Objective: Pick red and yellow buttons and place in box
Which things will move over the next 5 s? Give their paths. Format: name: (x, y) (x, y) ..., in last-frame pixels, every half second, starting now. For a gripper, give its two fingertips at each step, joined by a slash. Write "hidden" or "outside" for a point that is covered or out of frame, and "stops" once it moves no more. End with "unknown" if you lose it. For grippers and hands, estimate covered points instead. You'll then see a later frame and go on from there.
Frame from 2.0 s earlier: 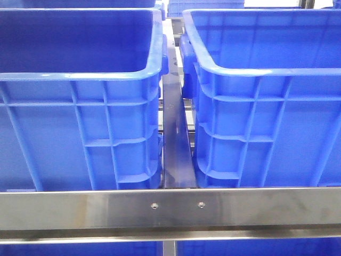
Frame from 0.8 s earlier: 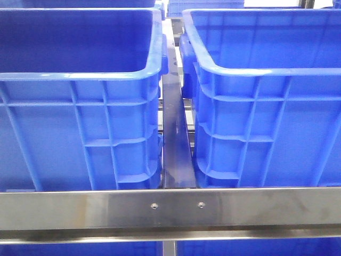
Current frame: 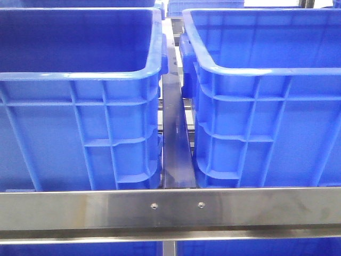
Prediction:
red push button: hidden hidden hidden hidden hidden hidden (96, 8) (114, 8) (145, 7) stops
left gripper: outside outside (0, 85)/(15, 83) (0, 101)/(24, 99) (0, 101)/(19, 99) (37, 66)/(60, 61) (74, 31)/(100, 24) (106, 17)/(135, 8) (136, 17)/(167, 6) stops

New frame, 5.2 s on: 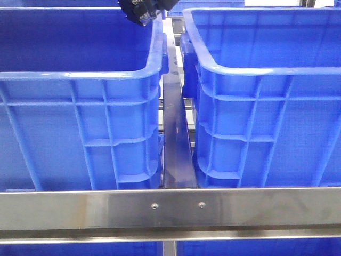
red push button: (145, 7) (145, 7) (145, 7) (179, 16) (235, 31) (278, 46) (274, 65) (272, 76) stops
left gripper: (136, 17)/(167, 6) (136, 17)/(167, 6) (133, 16)/(177, 6) (130, 16)/(181, 6) (129, 15)/(181, 8) (127, 14)/(181, 9) (127, 14)/(181, 9) (127, 14)/(181, 9) (126, 15)/(180, 10) (123, 17)/(176, 14) (105, 17)/(155, 17)
right gripper: outside (181, 0)/(181, 0) (175, 0)/(175, 0) (198, 5)/(203, 5) (239, 14)/(252, 14) (270, 26)/(291, 25) (262, 49)/(286, 47) (258, 55)/(286, 53) (267, 26)/(297, 27) (280, 0)/(308, 5) outside

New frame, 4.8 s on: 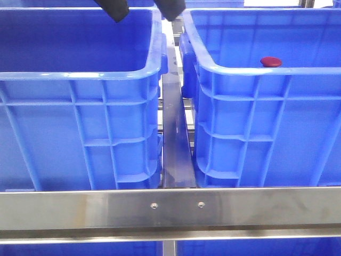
yellow push button: hidden hidden hidden hidden hidden hidden (85, 40) (139, 8) (183, 11) stops
left gripper: (120, 18)/(171, 17) (75, 20)/(125, 18) (15, 43)/(72, 31) (26, 87)/(83, 78) (38, 105)/(88, 100) (53, 105)/(75, 101) (74, 51)/(95, 43) (130, 19)/(151, 6) (172, 23)/(198, 8) stops

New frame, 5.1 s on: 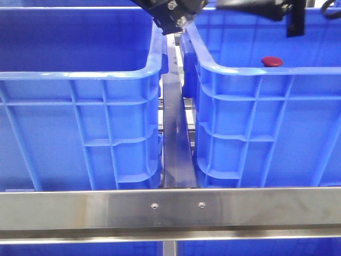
yellow push button: (181, 12) (181, 12) (232, 15) (282, 18) (305, 39) (321, 65) hidden hidden hidden hidden hidden
left gripper: (170, 23)/(196, 10) (170, 23)/(196, 10) (164, 25)/(201, 7) (158, 26)/(207, 4) (157, 27)/(208, 3) (157, 27)/(208, 3) (157, 27)/(208, 3) (157, 27)/(208, 3) (159, 24)/(206, 3) (132, 5)/(179, 3) outside
right gripper: (216, 5)/(217, 0) (196, 4)/(198, 0) (238, 2)/(248, 0) (279, 0)/(298, 0) (298, 21)/(319, 20) (311, 47)/(333, 46) (307, 57)/(333, 55) (303, 63)/(332, 61) outside outside outside

